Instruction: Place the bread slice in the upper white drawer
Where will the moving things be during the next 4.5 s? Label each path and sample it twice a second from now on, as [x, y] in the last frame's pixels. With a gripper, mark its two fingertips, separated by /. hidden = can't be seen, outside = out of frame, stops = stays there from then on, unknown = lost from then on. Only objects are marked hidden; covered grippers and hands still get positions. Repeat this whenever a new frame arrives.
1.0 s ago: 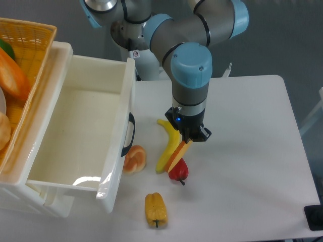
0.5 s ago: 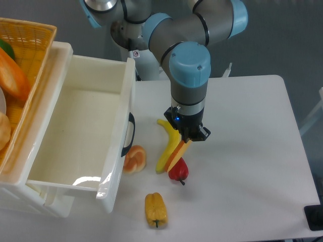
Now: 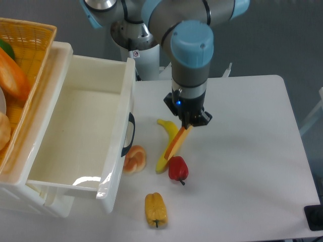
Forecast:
orange bread slice: [178, 143] [165, 117] [152, 103] [131, 89] [104, 86] [92, 95] [102, 112] [105, 118] stops
gripper: [188, 127]/[185, 126] [176, 99]/[173, 98] [161, 82]/[157, 81] [143, 67]/[139, 66] [116, 61]/[112, 60] [98, 78]/[90, 74] [100, 90]/[77, 78] [109, 91]/[76, 75] [138, 95]/[105, 84] [175, 105]/[146, 93]

